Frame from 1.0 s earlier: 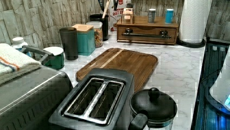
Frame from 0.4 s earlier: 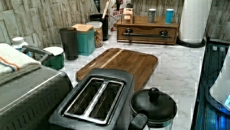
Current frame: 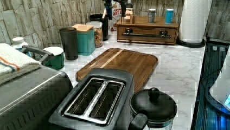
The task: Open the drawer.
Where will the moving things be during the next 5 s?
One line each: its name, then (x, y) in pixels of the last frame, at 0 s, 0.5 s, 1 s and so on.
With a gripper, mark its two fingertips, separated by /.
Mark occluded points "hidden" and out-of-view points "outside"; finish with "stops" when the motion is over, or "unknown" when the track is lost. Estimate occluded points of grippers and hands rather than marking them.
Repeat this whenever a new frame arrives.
wooden drawer with metal handle: (147, 33) (147, 33) (147, 33) (147, 33) (147, 33) (147, 33) (147, 34) (147, 35) (147, 37) (147, 39) (147, 41)
black robot gripper: (110, 20)/(124, 17) (116, 19)/(123, 15) (129, 24)/(133, 18) (140, 29)/(143, 22) (139, 32)/(142, 24) (140, 41)/(143, 32) (141, 45)/(143, 36) (141, 48)/(143, 38) (140, 52)/(142, 41) (138, 56)/(141, 45) (137, 60)/(140, 48)

